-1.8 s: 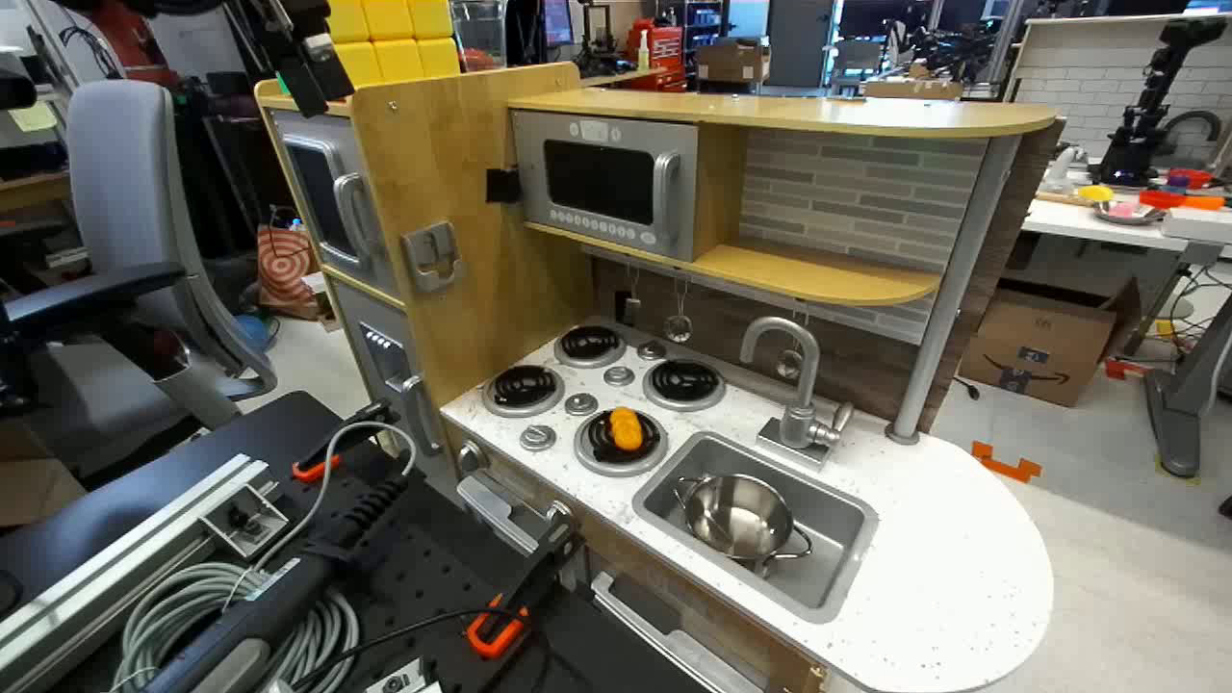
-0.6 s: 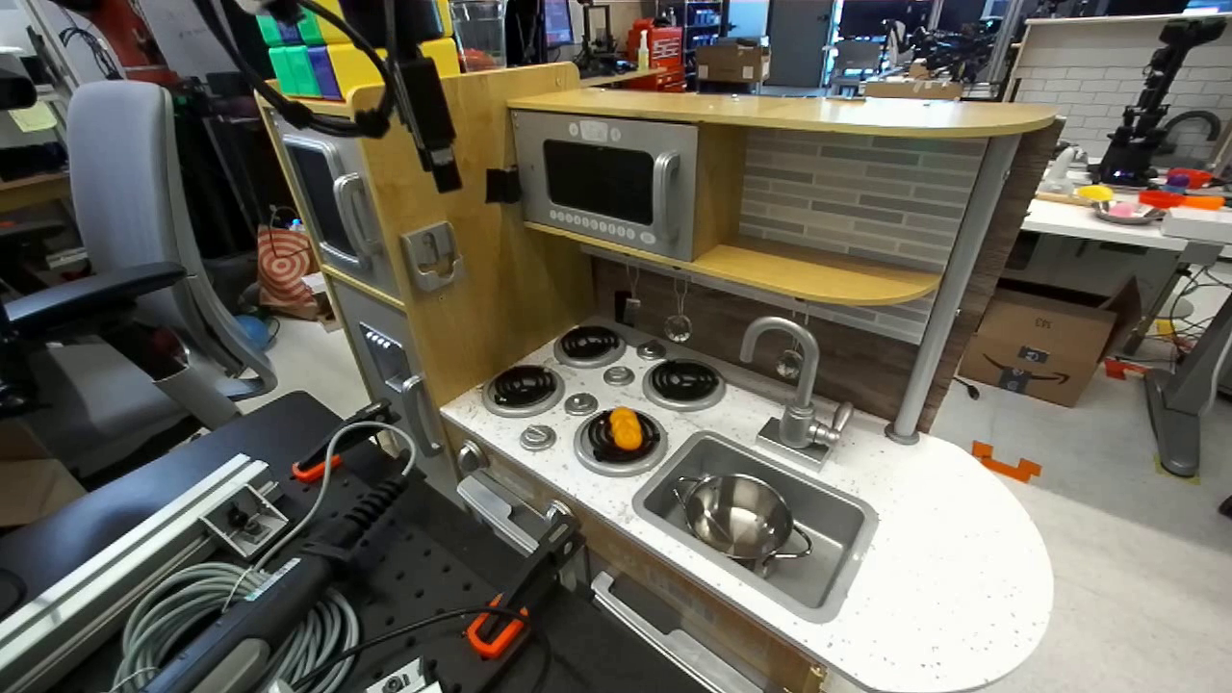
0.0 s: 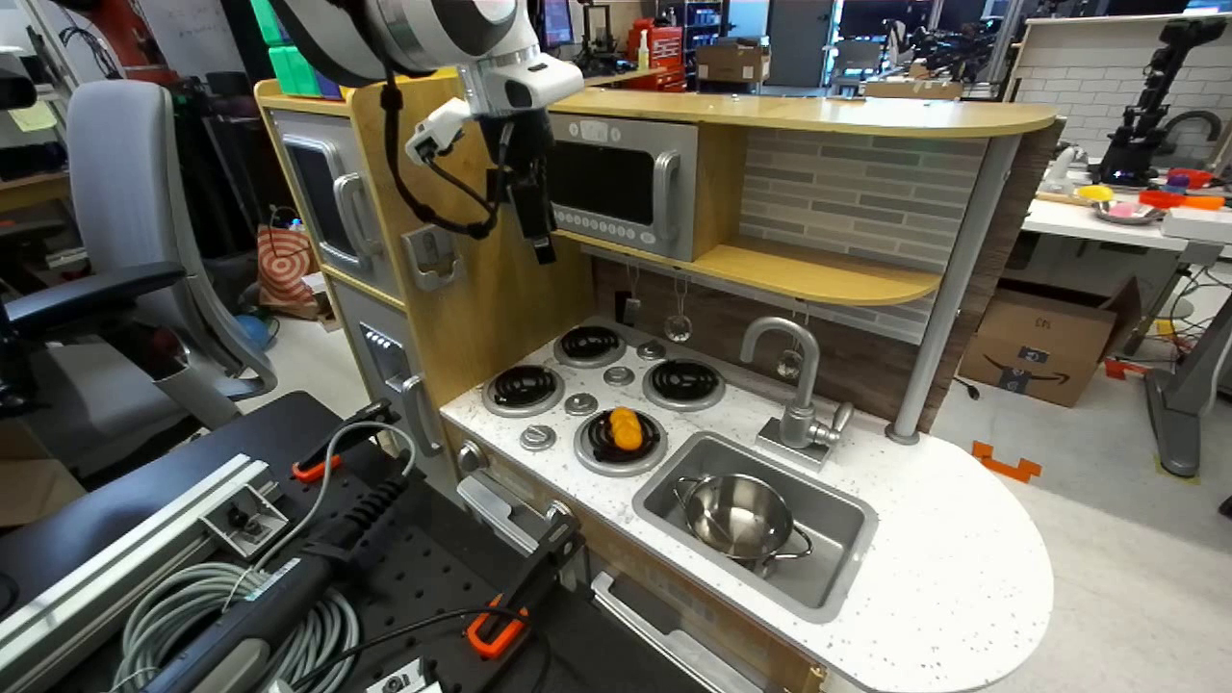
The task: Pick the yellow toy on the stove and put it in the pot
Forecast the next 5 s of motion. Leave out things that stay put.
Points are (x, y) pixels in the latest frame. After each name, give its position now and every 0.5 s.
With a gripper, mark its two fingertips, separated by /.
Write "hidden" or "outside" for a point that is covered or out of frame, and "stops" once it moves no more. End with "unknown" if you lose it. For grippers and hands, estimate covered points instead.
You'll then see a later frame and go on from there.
gripper: (550, 260)/(551, 231) (547, 256)/(533, 232) (565, 278)/(528, 265) (604, 268)/(558, 262) (620, 269)/(553, 267) (620, 282)/(547, 283) (628, 273)/(557, 277) (633, 300)/(567, 306) (648, 348)/(584, 355) (646, 353)/(583, 361) (655, 392)/(593, 396)

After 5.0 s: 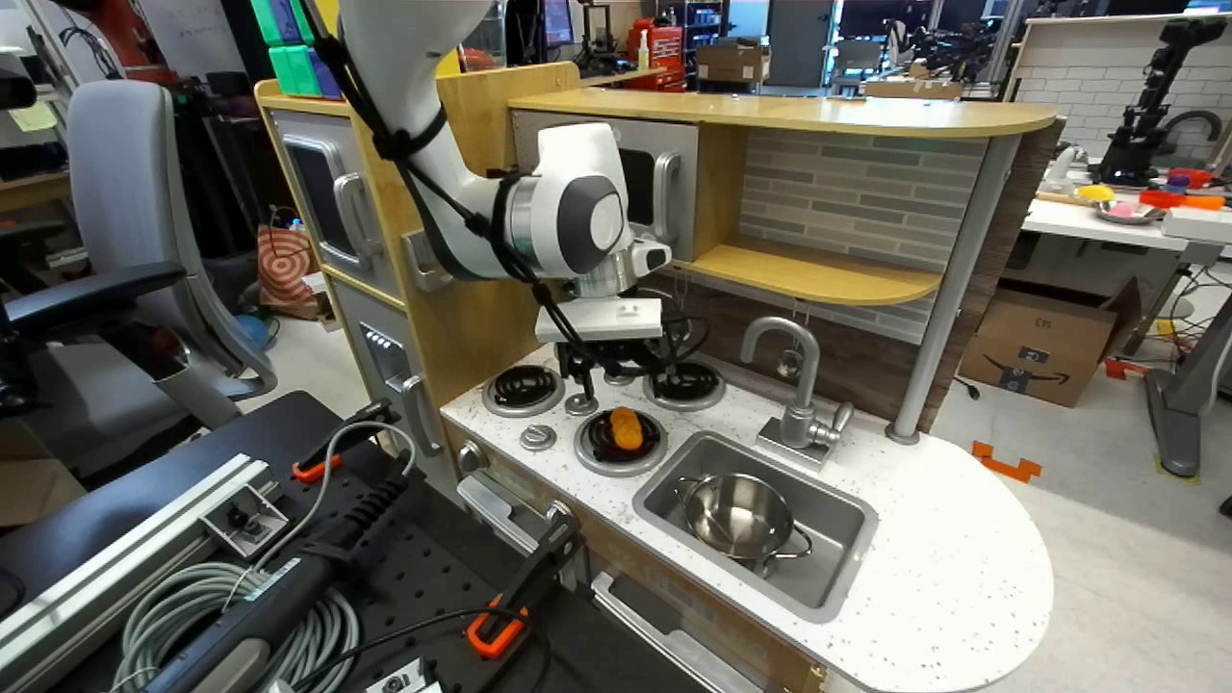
yellow-orange toy: (626, 429) (626, 429) (616, 429) (606, 429) (608, 423) (669, 403) (696, 439) (712, 483) (731, 507) (735, 510) (739, 513)
gripper: (655, 392)/(593, 396) (661, 424)/(599, 425) (647, 415)/(587, 419) (639, 426)/(590, 430) (617, 426)/(590, 425) (697, 387)/(669, 382) (720, 444)/(691, 435) (740, 483)/(714, 471) (756, 517)/(732, 502) (746, 497)/(705, 474) (744, 493)/(676, 476)

